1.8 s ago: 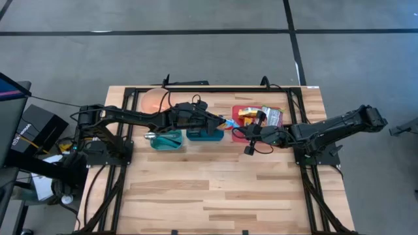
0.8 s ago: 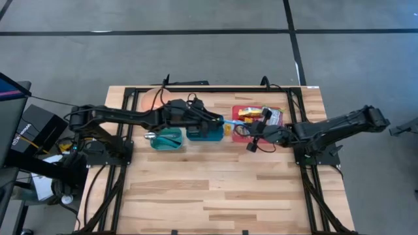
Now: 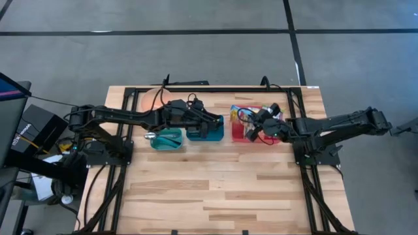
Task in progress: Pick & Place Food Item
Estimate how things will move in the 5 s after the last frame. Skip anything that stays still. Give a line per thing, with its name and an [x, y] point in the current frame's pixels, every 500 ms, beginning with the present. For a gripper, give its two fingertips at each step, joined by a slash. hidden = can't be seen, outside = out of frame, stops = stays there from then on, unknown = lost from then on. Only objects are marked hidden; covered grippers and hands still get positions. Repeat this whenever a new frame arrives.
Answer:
robot's left gripper: [221, 117]/[224, 123] [220, 125]/[223, 131] [220, 129]/[222, 134] [220, 129]/[222, 135] [219, 130]/[221, 136] [219, 130]/[221, 136] [218, 131]/[220, 137] [218, 133]/[220, 139] stops
robot's right gripper: [249, 114]/[249, 114] [250, 112]/[250, 112] [251, 117]/[251, 117] [253, 115]/[253, 115] [252, 117]/[252, 117] [253, 121]/[253, 121] [252, 123]/[252, 123] [251, 124]/[251, 124] [244, 121]/[244, 121] [242, 117]/[242, 117] [237, 120]/[237, 120]

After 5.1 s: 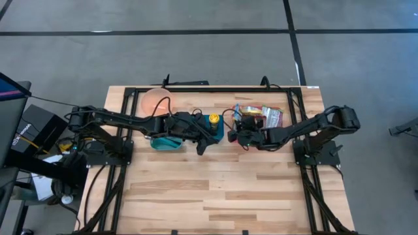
robot's left gripper: [217, 135]/[219, 141] [217, 136]/[219, 141] [216, 136]/[218, 142] [216, 133]/[218, 140] [215, 124]/[217, 131] [211, 120]/[211, 122] [203, 117]/[203, 117] [204, 123]/[204, 123] [204, 130]/[204, 130] [197, 132]/[197, 132] [184, 127]/[184, 127]
robot's right gripper: [235, 120]/[235, 120] [235, 121]/[236, 121] [237, 123]/[241, 121] [243, 125]/[249, 121] [248, 121]/[250, 120] [248, 119]/[248, 119] [241, 121]/[241, 121] [238, 124]/[238, 124] [238, 125]/[238, 125] [237, 127]/[237, 127] [240, 124]/[240, 124]

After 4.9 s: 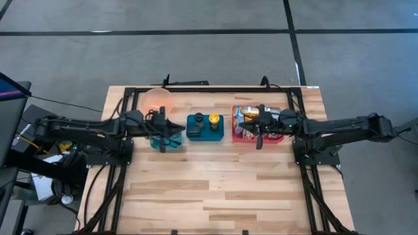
robot's left gripper: [186, 128]/[186, 128] [177, 125]/[177, 125] [171, 124]/[171, 124] [170, 123]/[170, 123] [162, 120]/[162, 120] [154, 118]/[154, 118] [145, 118]/[145, 118] [141, 118]/[141, 118] [138, 118]/[138, 118] [135, 118]/[135, 118] [144, 122]/[144, 122]
robot's right gripper: [238, 125]/[238, 125] [249, 120]/[249, 120] [258, 120]/[258, 120] [258, 124]/[258, 124] [268, 117]/[268, 117] [278, 116]/[278, 116] [284, 115]/[284, 115] stops

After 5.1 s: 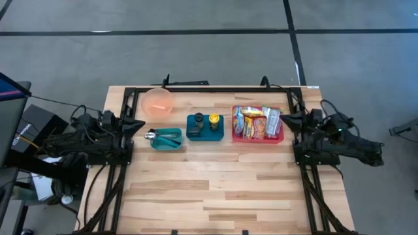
robot's left gripper: [146, 122]/[146, 122] [153, 126]/[153, 126] [158, 130]/[158, 130] [162, 133]/[162, 133] [166, 135]/[166, 135] stops
robot's right gripper: [281, 116]/[281, 116] [273, 120]/[273, 120] [269, 123]/[269, 123] [266, 126]/[266, 126] [265, 126]/[265, 126] [263, 128]/[263, 128] stops

